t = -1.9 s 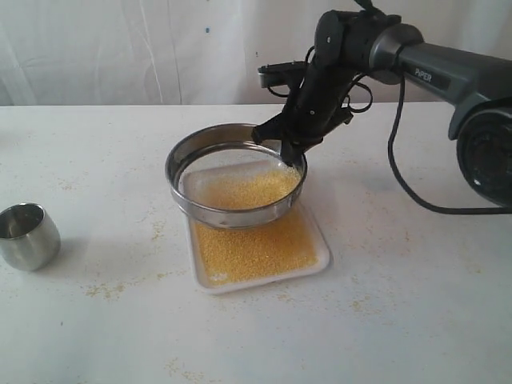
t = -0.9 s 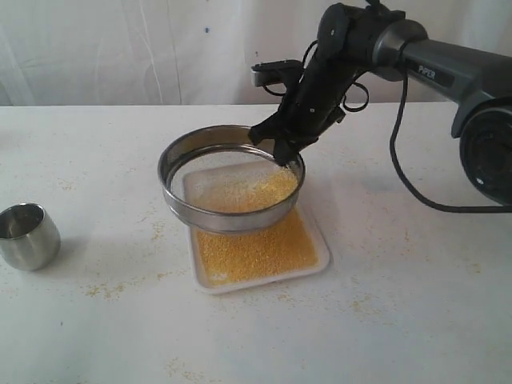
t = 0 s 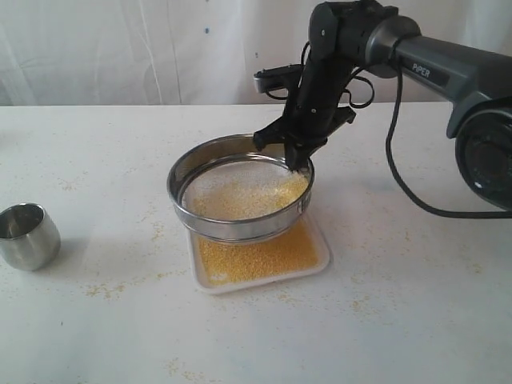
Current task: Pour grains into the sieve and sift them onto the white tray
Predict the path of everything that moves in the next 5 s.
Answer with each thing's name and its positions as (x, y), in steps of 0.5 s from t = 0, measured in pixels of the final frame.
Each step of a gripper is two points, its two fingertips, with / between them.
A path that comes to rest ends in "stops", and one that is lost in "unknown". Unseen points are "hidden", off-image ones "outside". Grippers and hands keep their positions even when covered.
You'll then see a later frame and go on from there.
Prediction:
round metal sieve: (240, 190) (236, 191) (222, 184) (225, 197) (228, 197) (227, 189) (229, 187) (231, 190) (243, 198) (258, 204) (245, 185)
robot's right gripper: (289, 168)/(292, 167) (301, 157)/(304, 156) (279, 164)/(281, 163) (271, 166)/(273, 165) (261, 161)/(263, 161) (274, 162)/(276, 162) (270, 170)/(272, 169) (279, 175)/(281, 174) (291, 164)/(293, 163) (298, 181)/(300, 180) (291, 160)/(293, 159)

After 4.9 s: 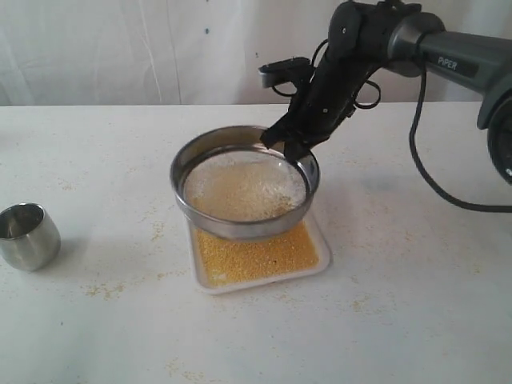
round metal sieve: (245, 184) (247, 191) (250, 198) (252, 205) (247, 206) (242, 208) (236, 205) (229, 201) (229, 208) (231, 204) (231, 201)
robot's right gripper: (290, 158)/(293, 157) (300, 179)/(302, 178) (289, 174)/(291, 173) (291, 179)/(293, 178) (299, 168)/(301, 167) (282, 174)/(284, 174) (278, 180)/(280, 179) (273, 178)/(275, 177) (268, 175)/(270, 174) (268, 172)/(270, 171) (270, 176)/(272, 175)

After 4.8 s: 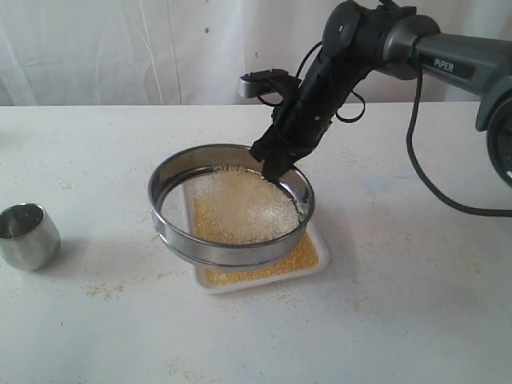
round metal sieve: (231, 208) (230, 190) (242, 207) (247, 214) stops
robot's right gripper: (266, 178)/(268, 177) (272, 165)/(274, 164) (289, 189)/(291, 188) (275, 170)/(302, 160) (321, 146)/(338, 139) (439, 211)/(439, 211) (480, 255)/(480, 255) outside (510, 288)/(510, 288) stops

